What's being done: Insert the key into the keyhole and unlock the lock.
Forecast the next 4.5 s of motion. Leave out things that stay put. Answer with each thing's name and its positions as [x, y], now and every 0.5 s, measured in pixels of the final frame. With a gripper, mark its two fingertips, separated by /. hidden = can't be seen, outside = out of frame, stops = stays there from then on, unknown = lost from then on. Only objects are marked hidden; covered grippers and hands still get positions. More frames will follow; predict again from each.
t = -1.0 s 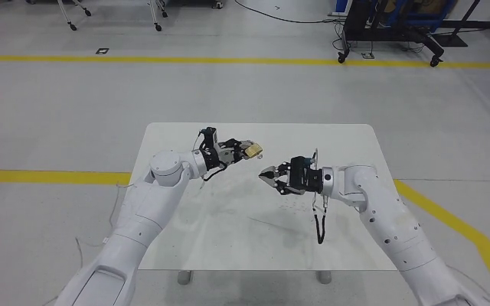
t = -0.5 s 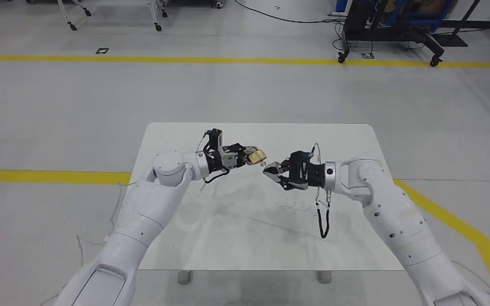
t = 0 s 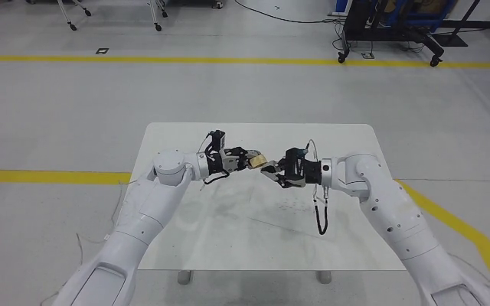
brass padlock: [256, 159] [255, 154] [254, 150] [255, 149] [256, 149] [258, 150] [259, 152] [265, 163] [265, 184] [260, 195]
small key with ring: [263, 166] [261, 161] [261, 157] [262, 155] [264, 154] [266, 155] [267, 159] [271, 170] [269, 191] [263, 203]
robot's left gripper: [261, 155]/[261, 155] [255, 144]/[255, 143] [257, 146]/[257, 145] [258, 147]/[258, 147] [259, 146]/[259, 146] [258, 144]/[258, 143] [256, 142]/[256, 142] [265, 153]/[265, 153] [263, 182]/[264, 182] [248, 191]/[271, 180]
robot's right gripper: [261, 171]/[261, 170] [262, 169]/[267, 153] [265, 164]/[270, 149] [261, 157]/[263, 153] [263, 154]/[263, 154] [264, 155]/[264, 155] [258, 175]/[276, 141] [269, 175]/[298, 130] stops

